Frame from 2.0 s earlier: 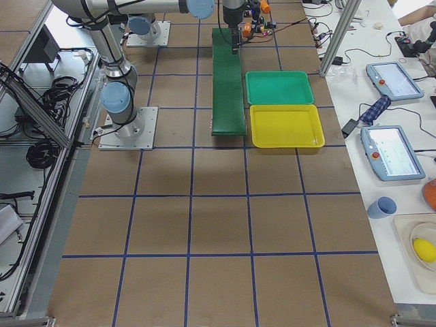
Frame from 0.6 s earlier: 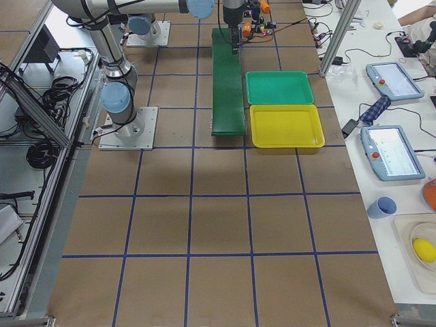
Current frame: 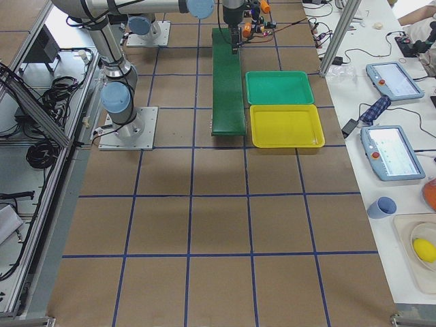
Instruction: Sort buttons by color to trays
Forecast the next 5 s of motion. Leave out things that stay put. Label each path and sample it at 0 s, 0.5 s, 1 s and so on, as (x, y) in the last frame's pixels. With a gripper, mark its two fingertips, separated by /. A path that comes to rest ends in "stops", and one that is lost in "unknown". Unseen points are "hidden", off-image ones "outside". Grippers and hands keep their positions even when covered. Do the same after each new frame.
robot's left gripper: outside outside outside outside outside outside outside outside outside/(266, 3) outside/(266, 6) (261, 1)/(265, 8)

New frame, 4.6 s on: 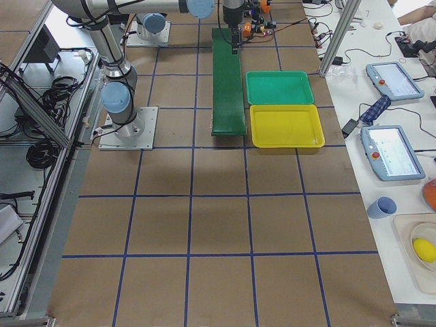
robot's left gripper: outside/(266, 7) (261, 1)/(265, 8) (261, 1)/(265, 8) (262, 1)/(266, 8) (263, 1)/(266, 7) (262, 3)/(266, 9) (261, 5)/(265, 12) outside/(265, 5) outside/(255, 3) (242, 11)/(242, 18) (231, 20)/(230, 27)

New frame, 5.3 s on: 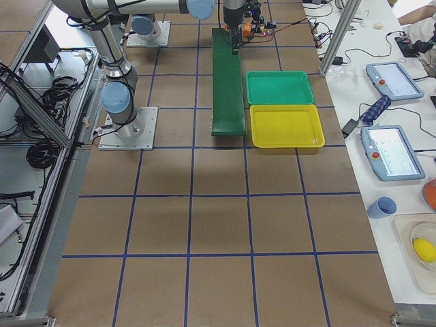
plain orange cylinder: (227, 27) (226, 28) (226, 30) (225, 31) (226, 32) (226, 34) (227, 35) (227, 37) (227, 39) (227, 41) (227, 42)
robot's left gripper: (229, 22)/(228, 29) (226, 25)/(224, 32) (226, 24)/(224, 31) (229, 18)/(227, 25) (240, 4)/(239, 12) (248, 4)/(247, 12) (254, 13)/(253, 20) (253, 20)/(253, 27) (251, 22)/(251, 30) stops

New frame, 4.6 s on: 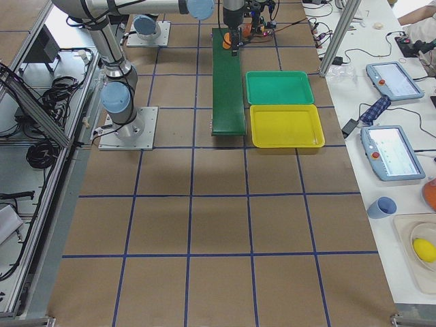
plain orange cylinder: (227, 41) (227, 43) (227, 44) (227, 46) (227, 49) (227, 51) (227, 53) (228, 55) (228, 56) (228, 58) (227, 61)
orange cylinder with white print: (247, 30) (247, 30) (247, 30) (246, 30) (246, 29) (246, 27) (246, 23) (246, 18) hidden hidden hidden
robot's left gripper: (251, 24)/(251, 31) (250, 24)/(250, 32) (248, 25)/(248, 33) (247, 26)/(247, 33) (247, 24)/(247, 32) (246, 25)/(245, 33) (246, 25)/(246, 32) (248, 14)/(248, 21) (241, 6)/(241, 13) (230, 15)/(229, 22) (228, 20)/(228, 28)

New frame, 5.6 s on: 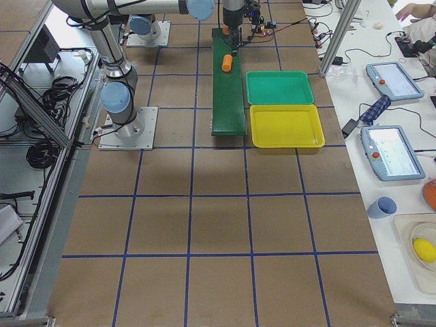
plain orange cylinder: (227, 63) (227, 65) (227, 67) (228, 69) (228, 71) (228, 73) (228, 75) (228, 77) (228, 80) (228, 82) (228, 84)
orange cylinder with white print: (226, 29) (226, 31) (226, 32) (226, 34) (226, 35) (226, 36) (226, 38) (226, 40) (226, 42) (226, 44) (226, 46)
robot's left gripper: (229, 23)/(228, 30) (229, 21)/(228, 29) (229, 7)/(229, 15) outside outside outside/(244, 3) (241, 8)/(242, 15) (240, 10)/(241, 17) (241, 12)/(241, 16) (241, 11)/(241, 14) (241, 4)/(241, 7)

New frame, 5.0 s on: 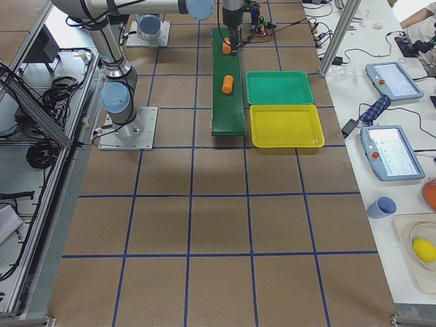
plain orange cylinder: (228, 84) (228, 87) (228, 89) (228, 91) (228, 93) (228, 96) (228, 98) (228, 100) (229, 102) (229, 105) (229, 108)
orange cylinder with white print: (226, 46) (226, 48) (227, 49) (227, 51) (227, 53) (227, 55) (227, 57) (227, 59) (227, 61) (228, 62) (228, 65)
small dark push button: hidden hidden hidden (225, 29) (225, 30) (225, 32) (225, 33) (225, 35) (225, 36) (225, 38) (225, 41)
robot's left gripper: (241, 5)/(241, 8) (229, 16)/(229, 19) (226, 22)/(225, 24) (223, 25)/(222, 28) (226, 19)/(224, 25) outside/(242, 6) outside/(251, 7) (248, 7)/(250, 14) (249, 11)/(252, 17) (249, 14)/(253, 20) (250, 16)/(255, 22)

